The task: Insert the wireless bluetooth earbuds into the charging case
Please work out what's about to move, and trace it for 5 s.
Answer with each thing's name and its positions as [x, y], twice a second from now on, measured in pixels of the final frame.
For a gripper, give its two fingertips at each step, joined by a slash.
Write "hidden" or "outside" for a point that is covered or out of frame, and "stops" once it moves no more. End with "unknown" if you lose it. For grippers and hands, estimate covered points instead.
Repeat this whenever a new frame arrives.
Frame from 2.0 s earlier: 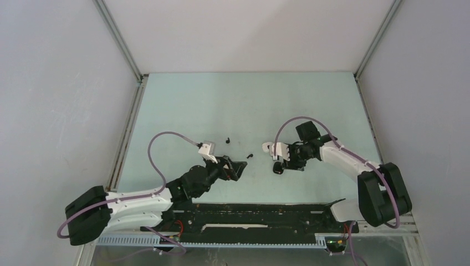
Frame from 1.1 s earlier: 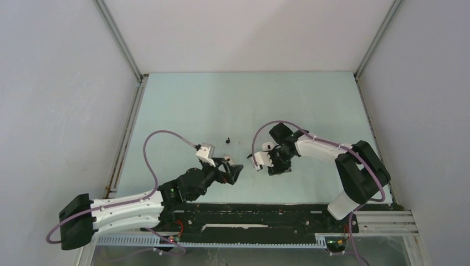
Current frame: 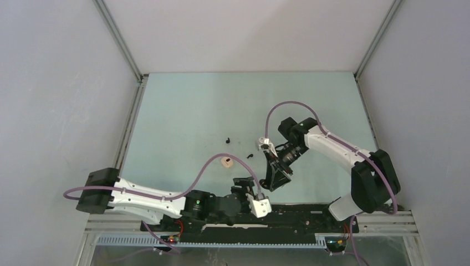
black charging case: [265, 184] [267, 188] [268, 190] [266, 190] [262, 188] [259, 180] [260, 177] [259, 174] [263, 173] stops
robot's left gripper: [254, 177]/[259, 193] [258, 179]/[260, 192] [266, 186]/[266, 193] [267, 187]/[267, 192] [256, 185]/[257, 189] [254, 179]/[256, 183] [256, 177]/[257, 181] [256, 171]/[262, 183] [263, 174]/[266, 183] [265, 174]/[267, 179] [265, 172]/[267, 178]
robot's right gripper: [270, 189]/[266, 182] [272, 194]/[268, 187] [273, 196]/[268, 189] [274, 194]/[269, 187] [276, 174]/[275, 162] [269, 179]/[267, 166] [262, 185]/[259, 173] [263, 175]/[263, 170] stops

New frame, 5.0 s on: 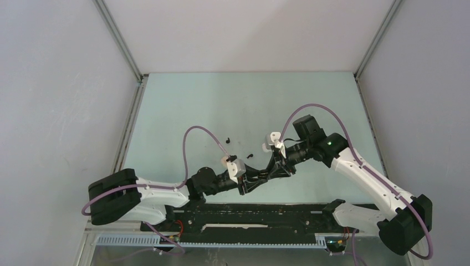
black charging case: [263, 174] [263, 174] [263, 174] [264, 174] [265, 176] [265, 176] [264, 175] [256, 171] [233, 160] [229, 160] [230, 161]
robot's left gripper: [265, 172]/[267, 178] [265, 172]/[268, 179] [265, 172]/[268, 178] [267, 175]/[268, 179] [265, 178]/[266, 182] [266, 178]/[266, 183] [266, 179]/[266, 183] [258, 174]/[259, 178] [235, 164]/[238, 168] [231, 164]/[233, 167] [231, 165]/[234, 169]
robot's right gripper: [266, 177]/[265, 172] [267, 177]/[266, 172] [267, 177]/[266, 172] [267, 178]/[266, 168] [269, 176]/[267, 162] [268, 180]/[266, 166] [271, 170]/[269, 158] [277, 154]/[278, 148] [262, 159]/[264, 155] [252, 154]/[256, 150] [252, 158]/[256, 154]

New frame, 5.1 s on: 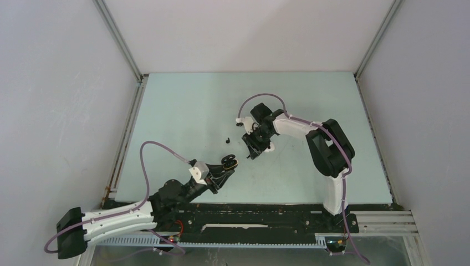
black charging case: [230, 162] [230, 162] [230, 162] [231, 162] [235, 162] [243, 158] [247, 158] [247, 157] [246, 157] [226, 151] [210, 150]
black earbud: [250, 156] [249, 156] [250, 154] [259, 139] hidden hidden hidden hidden hidden [236, 177] [236, 177]
robot's left gripper: [231, 165]/[234, 169] [232, 166]/[234, 169] [231, 166]/[234, 169] [232, 166]/[235, 169] [238, 164]/[240, 167] [245, 161]/[248, 165] [248, 161]/[251, 165] [252, 166]/[254, 170] [249, 162]/[251, 165] [227, 154]/[230, 157] [213, 154]/[216, 156]
robot's right gripper: [252, 158]/[256, 154] [249, 158]/[252, 156] [252, 157]/[253, 155] [262, 139]/[263, 136] [273, 126]/[273, 123] [270, 138]/[269, 135] [260, 143]/[260, 141] [254, 150]/[253, 148] [259, 146]/[259, 146] [272, 147]/[273, 143] [249, 164]/[250, 159]

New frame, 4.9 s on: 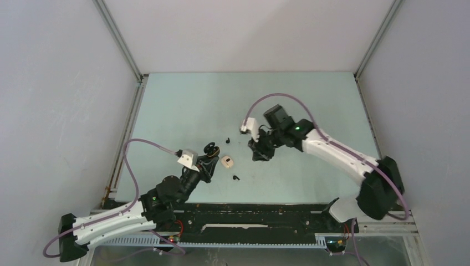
black charging case: [211, 150] [201, 149] [196, 150] [192, 150] [189, 151] [189, 151] [189, 151] [212, 149] [234, 145] [246, 138] [251, 134]
black earbud: [236, 177] [236, 177] [236, 177] [236, 177] [236, 177] [236, 177] hidden hidden hidden [261, 129] hidden
robot's left gripper: [214, 154]/[218, 156] [204, 154]/[208, 155] [195, 155]/[199, 155] [193, 155]/[197, 155] [193, 155]/[197, 155] [193, 155]/[197, 155] [193, 154]/[197, 155] [215, 154]/[219, 155] [243, 142]/[247, 144] [254, 138]/[256, 141] [257, 139]/[260, 143]
robot's right gripper: [253, 159]/[254, 155] [240, 177]/[242, 172] [231, 177]/[234, 171] [232, 180]/[234, 174] [232, 180]/[235, 175] [233, 179]/[235, 175] [242, 171]/[243, 169] [267, 113]/[269, 110] [270, 125]/[272, 121] [262, 127]/[264, 123] [256, 130]/[258, 126]

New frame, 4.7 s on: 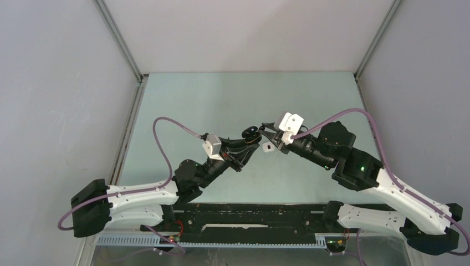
black charging case: [251, 134] [252, 134] [252, 134] [252, 134] [252, 134] [249, 137] [241, 144] [226, 147] [213, 149] stops
robot's left gripper: [255, 140]/[258, 143] [257, 140]/[260, 143] [257, 140]/[260, 143] [257, 140]/[260, 143] [257, 139]/[259, 142] [256, 139]/[259, 143] [244, 149]/[247, 152] [240, 164]/[243, 168] [216, 155]/[219, 158] stops
robot's right gripper: [259, 128]/[261, 124] [255, 129]/[257, 126] [253, 131]/[255, 127] [254, 132]/[255, 128] [251, 142]/[257, 127] [273, 125]/[287, 103] [282, 129]/[291, 116] [270, 134]/[274, 130] [239, 139]/[243, 135] [221, 139]/[229, 133] [225, 139]/[232, 133]

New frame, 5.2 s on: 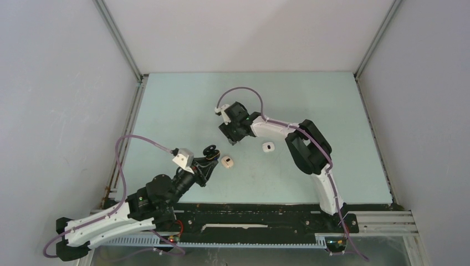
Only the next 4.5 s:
robot's right gripper: [231, 141]/[238, 135] [237, 141]/[242, 137] [240, 138]/[244, 134] [234, 142]/[237, 137] [232, 142]/[236, 137] [241, 140]/[244, 134] [237, 144]/[240, 137] [233, 142]/[236, 136] [235, 139]/[236, 137] [251, 137]/[251, 137]

